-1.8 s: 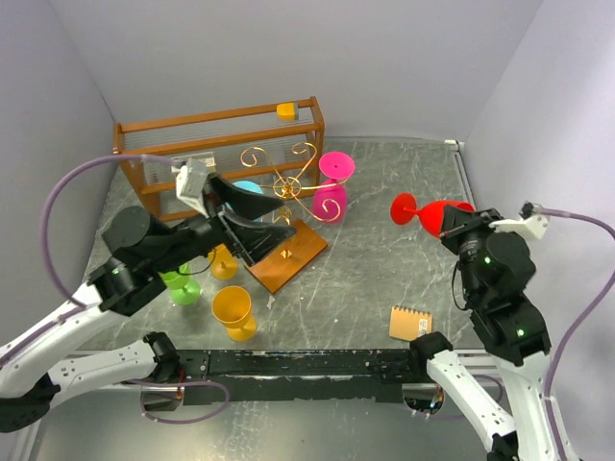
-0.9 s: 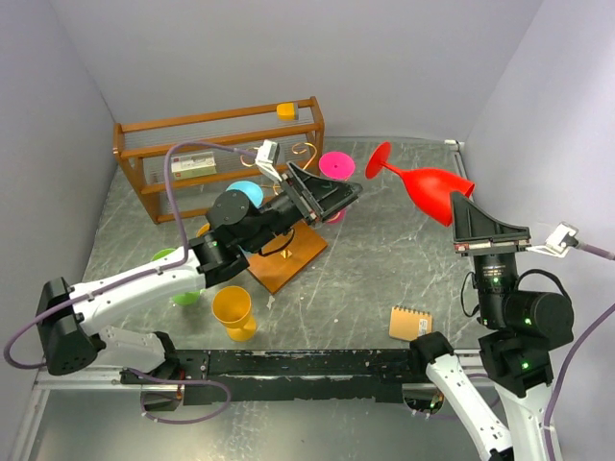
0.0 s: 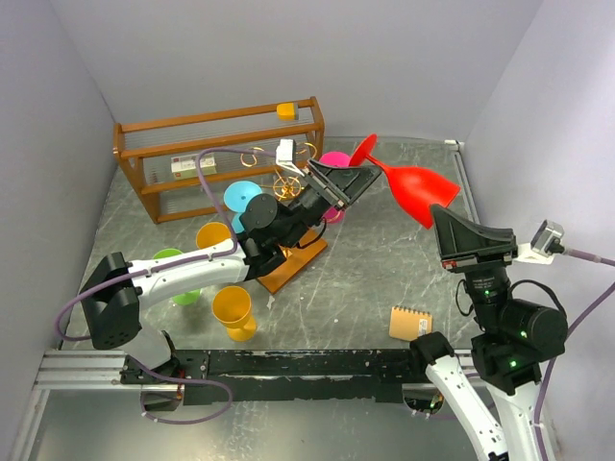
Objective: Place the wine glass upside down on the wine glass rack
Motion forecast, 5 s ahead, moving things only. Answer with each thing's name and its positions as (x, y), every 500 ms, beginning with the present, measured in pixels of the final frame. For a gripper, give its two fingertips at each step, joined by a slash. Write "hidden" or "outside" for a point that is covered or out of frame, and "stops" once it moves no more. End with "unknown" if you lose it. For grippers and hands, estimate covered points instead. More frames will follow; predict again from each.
red wine glass: (409, 185) (396, 185) (386, 187) (370, 190) (343, 202) (329, 230) (326, 242) (326, 245) (327, 244) (329, 242) (338, 237)
left gripper: (379, 168)/(381, 173) (375, 161)/(377, 165) (367, 160)/(369, 164) (352, 162)/(354, 166) (330, 177)/(332, 182) (324, 212)/(326, 219) (323, 229)/(324, 238) (324, 234)/(325, 243) (325, 236)/(326, 244) (326, 236)/(327, 246) (320, 225)/(328, 250)
right gripper: (430, 206)/(435, 206) (414, 215)/(419, 214) (402, 221)/(407, 219) (392, 226)/(404, 214) (385, 232)/(404, 209) (370, 219)/(384, 197) (354, 219)/(362, 202) (347, 223)/(351, 215) (345, 227)/(348, 222) stops

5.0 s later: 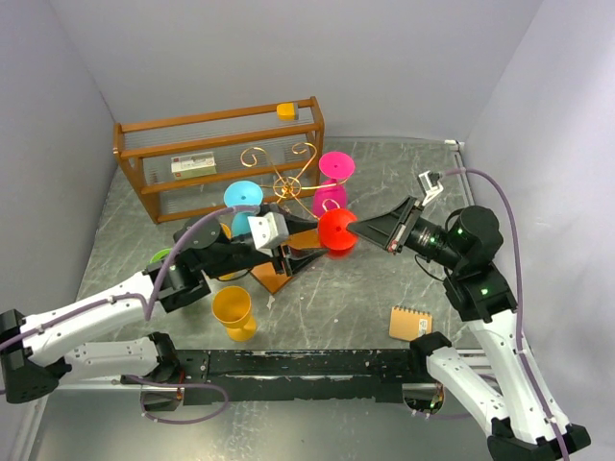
red wine glass: (338, 236) (344, 235) (348, 223) (336, 217) (330, 215) (324, 217) (320, 219) (321, 223) (325, 228) (330, 228) (334, 221)
left gripper: (320, 224)/(328, 251) (273, 208)/(289, 236) (223, 203)/(246, 224) (215, 205)/(238, 224) (213, 204)/(236, 222) stops
right gripper: (346, 228)/(349, 225) (349, 223)/(352, 220) (351, 209)/(354, 205) (341, 198)/(344, 195) (337, 196)/(340, 192) (331, 198)/(334, 194) (328, 201)/(330, 197) (329, 206)/(332, 203) (332, 211)/(334, 208) (335, 211)/(338, 207) (337, 204)/(340, 200)

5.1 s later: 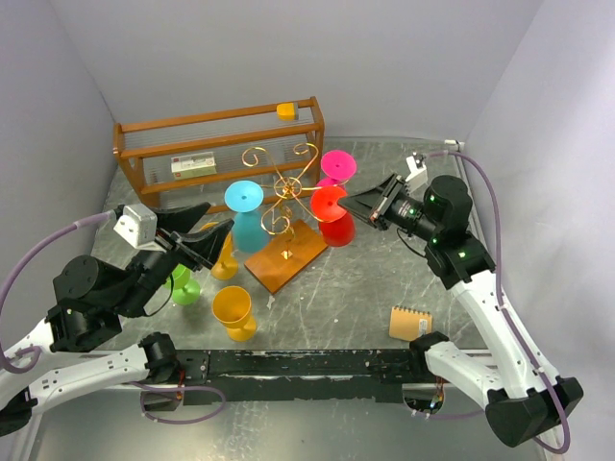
yellow wine glass: (235, 313) (235, 313) (235, 313) (235, 313) (235, 313) (235, 313) (245, 308) (268, 297) (290, 285) (301, 221) (313, 165)
left gripper: (209, 204)/(234, 221) (209, 203)/(235, 221) (222, 211)/(250, 234) (239, 243)/(260, 265) (236, 289)/(250, 305) (238, 309)/(245, 318) (245, 309)/(248, 315) (256, 302)/(260, 307) (267, 294)/(271, 299) (278, 241)/(281, 244) (293, 190)/(296, 194)
right gripper: (337, 203)/(340, 199) (335, 199)/(340, 195) (340, 197)/(348, 192) (350, 196)/(359, 192) (354, 197)/(364, 193) (356, 197)/(366, 193) (359, 197)/(368, 193) (365, 196)/(374, 192) (371, 195)/(379, 191) (387, 193)/(397, 189) (395, 186)/(408, 182)

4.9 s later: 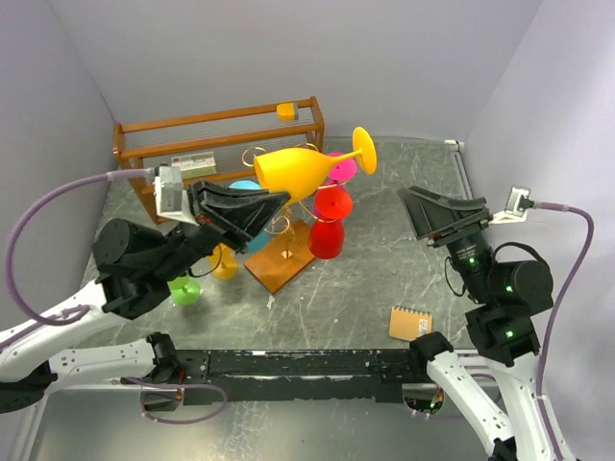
yellow wine glass: (308, 168) (331, 153) (339, 147) (347, 147) (348, 149) (352, 154) (355, 162) (353, 198) (348, 227) (345, 247) (346, 246)
left gripper: (287, 193)/(290, 197) (314, 179)/(316, 183) (322, 175)/(324, 179) (329, 178)/(332, 181) (331, 182)/(335, 187) (330, 189)/(339, 199) (327, 195)/(340, 213) (302, 196)/(314, 239) (312, 195)/(322, 228) (334, 193)/(344, 206) (345, 203)/(350, 209)
right gripper: (398, 191)/(411, 187) (384, 165)/(395, 162) (376, 146)/(390, 143) (373, 141)/(385, 133) (373, 138)/(381, 131) (374, 137)/(381, 131) (376, 139)/(381, 134) (371, 176)/(377, 170) (352, 211)/(360, 205) (343, 234)/(352, 228) (343, 236)/(351, 230)

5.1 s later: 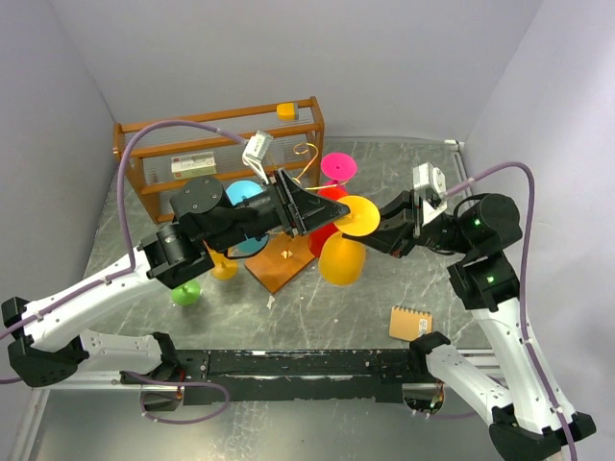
red wine glass: (329, 227) (329, 227) (329, 227) (322, 232) (316, 238) (325, 234) stops
yellow wine glass: (347, 245) (350, 246) (349, 231) (330, 206) (315, 189) (297, 175) (261, 143) (237, 131) (235, 153) (234, 174) (248, 181)
left gripper: (347, 206)/(350, 211) (346, 213)/(349, 217) (339, 204)/(342, 207) (319, 171)/(321, 175) (302, 154)/(304, 158) (286, 143)/(288, 147) (256, 117)/(258, 121) (237, 107)/(239, 110) (235, 126)/(237, 130) (234, 145)/(235, 149) (243, 152)/(243, 156)
right gripper: (343, 235)/(351, 230) (347, 237)/(353, 230) (351, 249)/(363, 212) (349, 244)/(357, 207) (349, 235)/(358, 200) (346, 224)/(357, 191) (343, 216)/(356, 187) (341, 209)/(355, 184) (340, 207)/(354, 184) stops

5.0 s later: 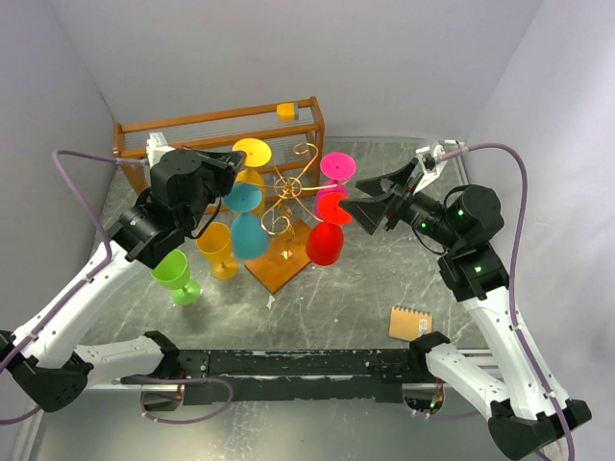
yellow wine glass: (218, 251) (218, 251) (218, 251) (218, 251) (218, 251) (218, 251) (218, 251) (218, 251) (217, 250) (213, 234) (174, 200)
left gripper: (244, 153)/(244, 157) (252, 149)/(252, 153) (251, 144)/(251, 148) (244, 148)/(244, 152) (236, 154)/(235, 161) (215, 155)/(219, 175) (151, 178)/(191, 199) (187, 229)/(208, 234) (193, 245)/(205, 246) (195, 233)/(201, 235) (160, 216)/(165, 220)

